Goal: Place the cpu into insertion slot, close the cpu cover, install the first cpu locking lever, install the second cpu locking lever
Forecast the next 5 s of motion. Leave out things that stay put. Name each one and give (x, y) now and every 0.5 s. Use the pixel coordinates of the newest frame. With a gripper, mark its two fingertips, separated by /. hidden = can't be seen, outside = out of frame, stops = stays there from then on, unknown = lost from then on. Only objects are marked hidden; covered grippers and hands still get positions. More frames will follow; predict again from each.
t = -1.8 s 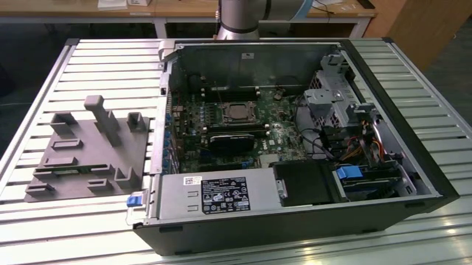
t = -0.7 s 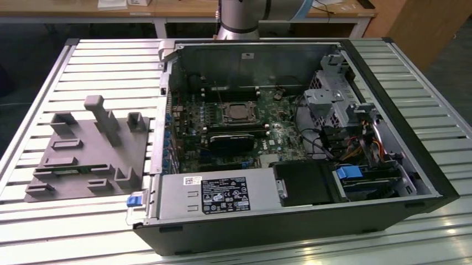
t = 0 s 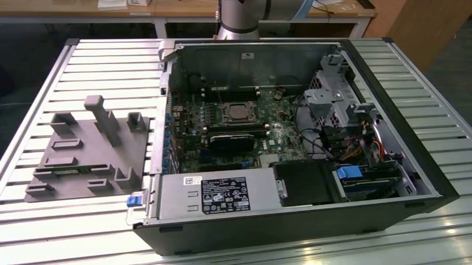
gripper: (238, 9)/(238, 9) (239, 11)/(239, 11) (241, 13)/(241, 13) (243, 15)/(243, 15) (245, 17)/(245, 17) (247, 18)/(247, 18) (251, 22)/(251, 22) (256, 25)/(256, 25) (263, 29)/(263, 29) (270, 32)/(270, 32) (275, 34)/(275, 34)

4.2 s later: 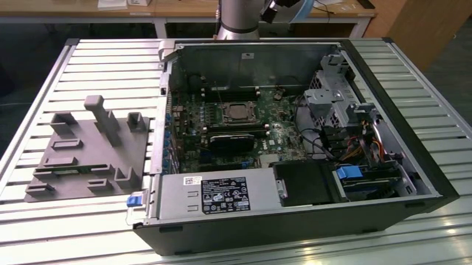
gripper: (266, 30)/(266, 30) (272, 33)/(272, 33) (275, 34)/(275, 34) (275, 34)/(275, 34) (276, 38)/(276, 38) (275, 41)/(275, 41) (274, 46)/(274, 46) (273, 49)/(273, 49) (275, 50)/(275, 49) (277, 51)/(277, 51) (278, 52)/(278, 52)

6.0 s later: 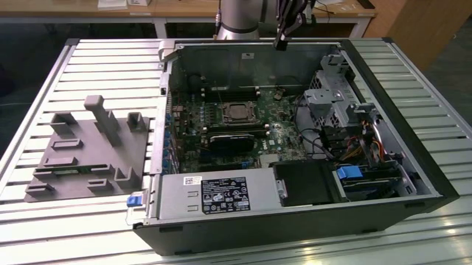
gripper: (278, 56)/(278, 56) (277, 58)/(277, 58) (277, 59)/(277, 59) (273, 61)/(273, 61) (270, 64)/(270, 64) (267, 67)/(267, 66) (263, 69)/(263, 69) (260, 72)/(260, 72) (258, 75)/(258, 75) (255, 78)/(255, 78) (252, 82)/(252, 82)

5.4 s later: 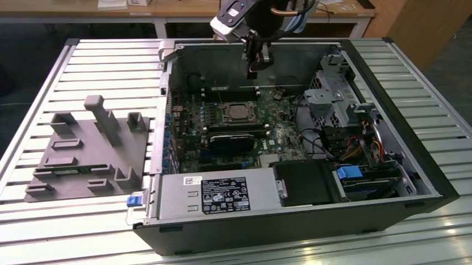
gripper: (250, 84)/(250, 84) (249, 87)/(249, 87) (249, 88)/(249, 88) (247, 90)/(247, 90) (246, 93)/(246, 93) (245, 96)/(245, 96) stops

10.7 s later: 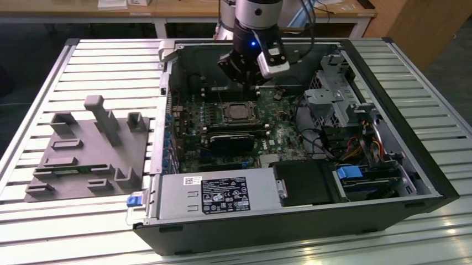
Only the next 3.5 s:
gripper: (245, 99)/(245, 99) (248, 100)/(248, 100) (247, 101)/(247, 101) (246, 103)/(246, 103) (246, 104)/(246, 104) (245, 105)/(245, 105) (244, 107)/(244, 107) (242, 108)/(242, 108)

